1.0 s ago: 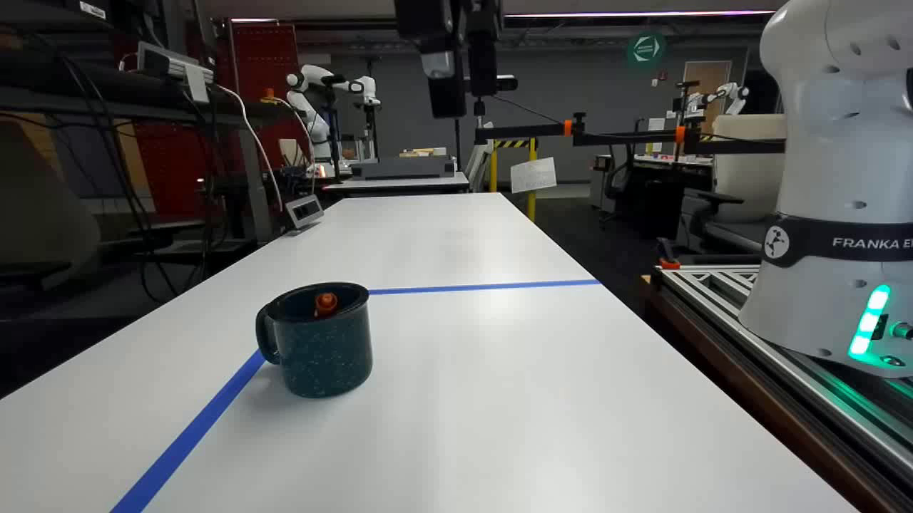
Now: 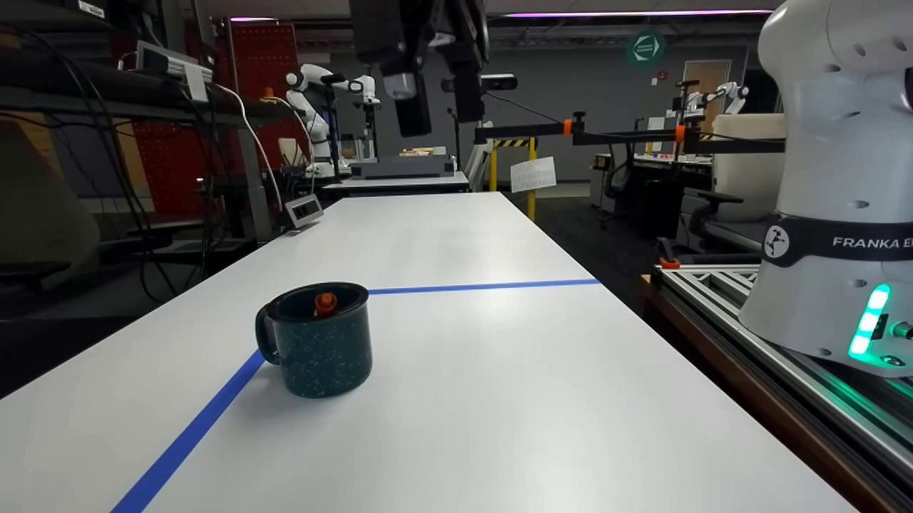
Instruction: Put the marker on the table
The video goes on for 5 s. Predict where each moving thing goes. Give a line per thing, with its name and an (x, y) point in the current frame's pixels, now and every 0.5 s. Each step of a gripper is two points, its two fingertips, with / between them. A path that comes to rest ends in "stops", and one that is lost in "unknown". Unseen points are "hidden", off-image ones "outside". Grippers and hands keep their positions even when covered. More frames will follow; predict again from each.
marker with orange cap: (325, 329) (325, 329) (325, 329) (325, 329) (325, 329) (325, 329) (325, 329) (325, 329) (316, 322) (307, 314) (307, 253)
gripper: (467, 123)/(419, 137) (428, 151)/(342, 144) (389, 192)/(284, 183) (358, 243)/(253, 241) (356, 268)/(267, 271) (347, 285)/(293, 289) (350, 294)/(297, 298) (337, 302)/(301, 305) (336, 314)/(298, 318) (318, 316)/(299, 318) (319, 250)/(297, 250)

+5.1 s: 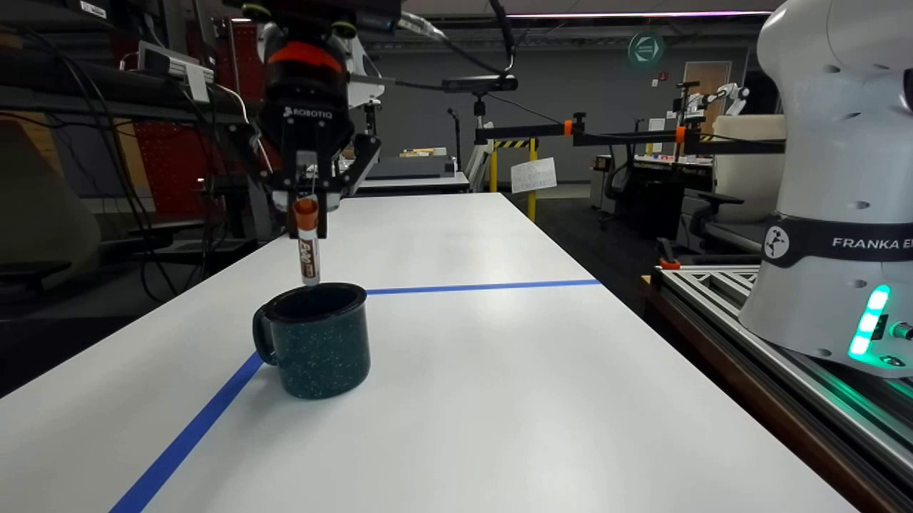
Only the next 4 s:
marker with orange cap: (308, 241) (385, 218) (444, 284) (465, 340) (445, 373) (408, 390) (377, 390) stops
gripper: (323, 238)/(301, 238) (402, 217)/(381, 218) (455, 287)/(435, 288) (476, 341)/(457, 342) (459, 368)/(436, 371) (480, 346)/(412, 365) (474, 244)/(422, 270) (451, 181)/(415, 205) (454, 187)/(419, 213)

